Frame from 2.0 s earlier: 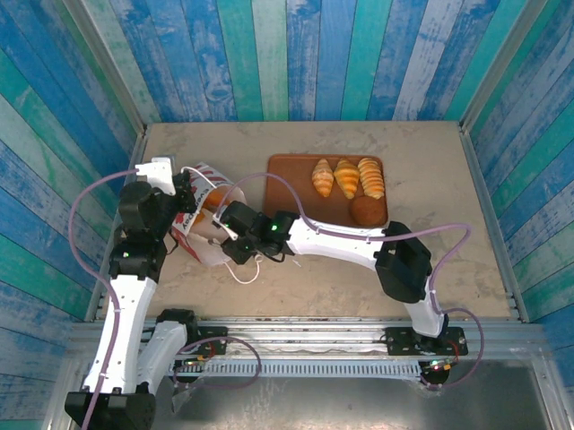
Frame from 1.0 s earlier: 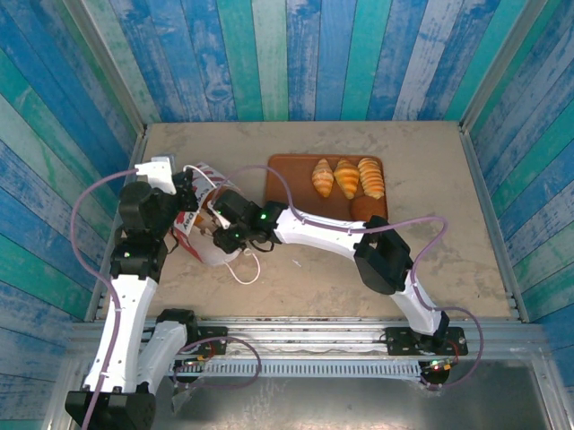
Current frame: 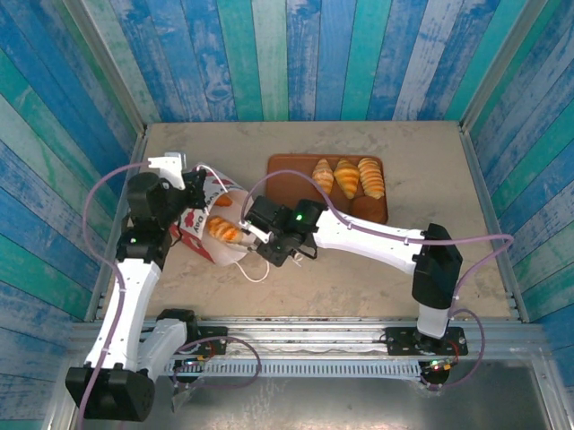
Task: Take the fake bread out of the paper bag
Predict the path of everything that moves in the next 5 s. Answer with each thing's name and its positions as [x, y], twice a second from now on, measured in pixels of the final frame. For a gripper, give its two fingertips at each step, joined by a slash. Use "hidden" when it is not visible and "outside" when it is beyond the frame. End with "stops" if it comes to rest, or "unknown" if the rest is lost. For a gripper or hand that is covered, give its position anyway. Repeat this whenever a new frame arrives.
white-tipped tongs: [261, 243] [259, 240] [254, 236] [254, 236] [278, 239] [302, 234] [328, 225] [337, 223] [343, 222] [331, 210] [324, 212]
golden oblong bread roll: [223, 229] [227, 226] [226, 226] [228, 227] [240, 228] [263, 222] [294, 213] [305, 211] [311, 213] stops
robot's right gripper: [266, 256]/[275, 243] [263, 256]/[272, 242] [258, 247]/[268, 232] [258, 249]/[266, 237] [276, 251]/[282, 238] [319, 251]/[326, 238] [335, 239]/[345, 229] [338, 239]/[350, 228] [349, 235]/[361, 225] [330, 222]/[343, 212] [321, 230]/[333, 219]

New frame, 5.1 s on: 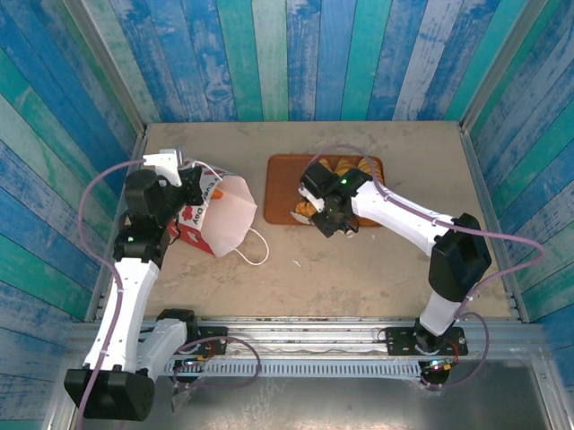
red and white paper bag: [208, 208] [208, 208] [208, 208] [207, 208] [203, 212] [199, 215] [196, 218] [201, 215] stops
white-tipped tongs: [323, 214] [335, 215] [339, 214] [341, 213] [335, 209] [329, 206] [321, 202] [292, 225] [259, 241] [243, 237] [232, 230]
golden oblong bread roll: [313, 211] [324, 210] [328, 211] [331, 211] [331, 211] [331, 211] [331, 211] hidden [331, 211] stops
robot's left gripper: [200, 168]/[200, 168] [200, 168]/[200, 168] [200, 169]/[200, 169] [201, 170]/[201, 170] [202, 170]/[202, 170] [188, 173]/[188, 173] [173, 176]/[173, 176] [188, 174]/[188, 174] [194, 173]/[194, 173] stops
robot's right gripper: [323, 229]/[335, 219] [337, 229]/[348, 220] [345, 230]/[355, 219] [343, 227]/[354, 217] [343, 223]/[355, 213] [335, 221]/[347, 211] [325, 219]/[336, 208] [300, 238]/[309, 227] [257, 253]/[265, 241] [245, 246]/[254, 235] [232, 238]/[244, 228]

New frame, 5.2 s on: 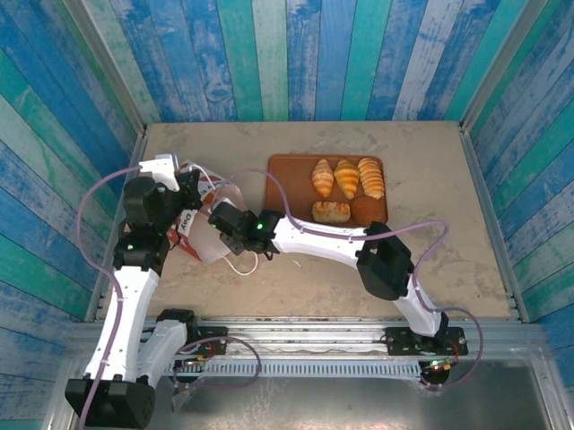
white-tipped tongs: [228, 227] [222, 223] [220, 222] [223, 218] [230, 218] [237, 228] [245, 239] [249, 235] [243, 233] stops
reddish-brown triangular bread: [202, 197] [200, 197] [199, 197] [199, 198] [205, 201] [207, 210] [207, 221] [212, 217] stops
robot's right gripper: [230, 234]/[242, 224] [228, 230]/[239, 219] [226, 229]/[238, 218] [231, 228]/[241, 219] [236, 230]/[242, 223] [242, 236]/[249, 231] [250, 252]/[258, 247] [254, 243]/[265, 235] [246, 245]/[256, 230] stops

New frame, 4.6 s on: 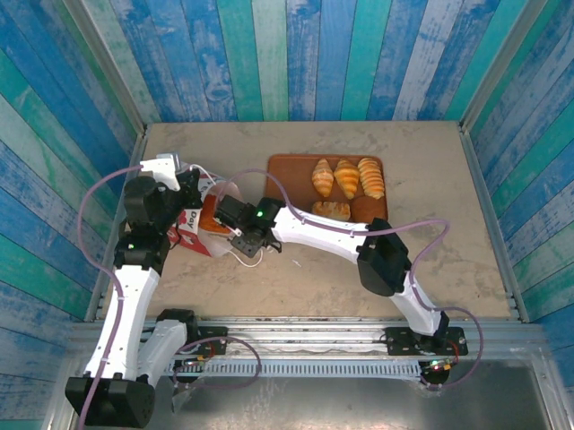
white-tipped tongs: [237, 233] [240, 234] [248, 236] [263, 240] [272, 242] [293, 239] [304, 234] [311, 230] [319, 225] [321, 223] [323, 221]
reddish-brown triangular bread: [214, 217] [215, 218] [217, 220] [225, 223] [227, 221] [250, 211] [264, 208] [274, 208] [284, 208] stops
robot's right gripper: [245, 246]/[255, 231] [247, 245]/[256, 230] [255, 249]/[262, 238] [264, 253]/[271, 242] [268, 251]/[275, 239] [299, 253]/[307, 242] [325, 237]/[334, 227] [321, 233]/[329, 222] [321, 236]/[328, 225] [319, 232]/[328, 220] [324, 231]/[333, 217]

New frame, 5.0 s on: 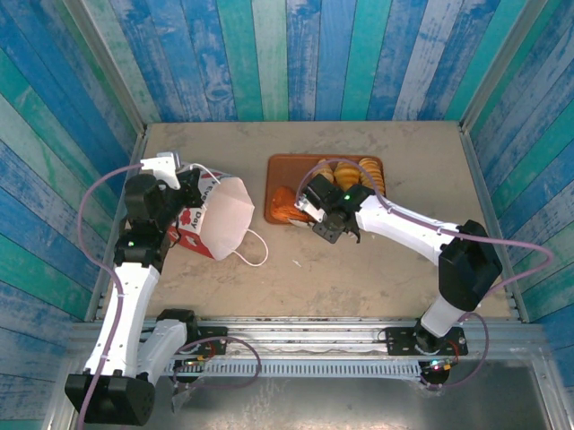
red and white paper bag: [207, 212] [206, 213] [206, 213] [206, 213] [206, 213] [206, 213] [204, 215] [201, 217] stops
white-tipped tongs: [323, 221] [311, 210] [305, 209] [304, 210] [307, 209] [308, 207] [305, 209] [298, 214] [275, 235] [249, 245] [233, 239]
robot's left gripper: [198, 170]/[198, 170] [196, 170]/[196, 170] [196, 170]/[196, 170] [196, 170]/[196, 170] [197, 170]/[197, 170] [198, 170]/[198, 170] [183, 172]/[183, 172] [180, 173]/[180, 173] [172, 178]/[172, 178] [176, 175]/[176, 175] [182, 175]/[182, 175]
robot's right gripper: [324, 231]/[333, 217] [316, 223]/[325, 210] [305, 224]/[316, 214] [307, 225]/[316, 213] [311, 224]/[320, 213] [310, 222]/[319, 210] [309, 219]/[319, 209] [302, 228]/[312, 218] [288, 245]/[294, 234] [251, 261]/[258, 248] [236, 253]/[244, 241]

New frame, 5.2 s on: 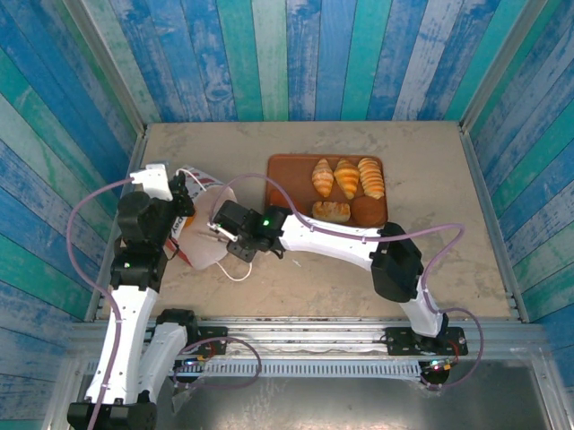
white-tipped tongs: [231, 235] [221, 231] [217, 231] [214, 233] [218, 234] [215, 229] [210, 228] [206, 226] [202, 224] [202, 224] [207, 225]
robot's right gripper: [236, 248]/[243, 235] [227, 243]/[233, 229] [225, 240]/[231, 225] [224, 240]/[229, 226] [228, 240]/[232, 231] [233, 242]/[240, 233] [219, 242]/[230, 239] [204, 237]/[215, 238] [201, 234]/[212, 235] [199, 234]/[206, 235] [212, 230]/[219, 228]

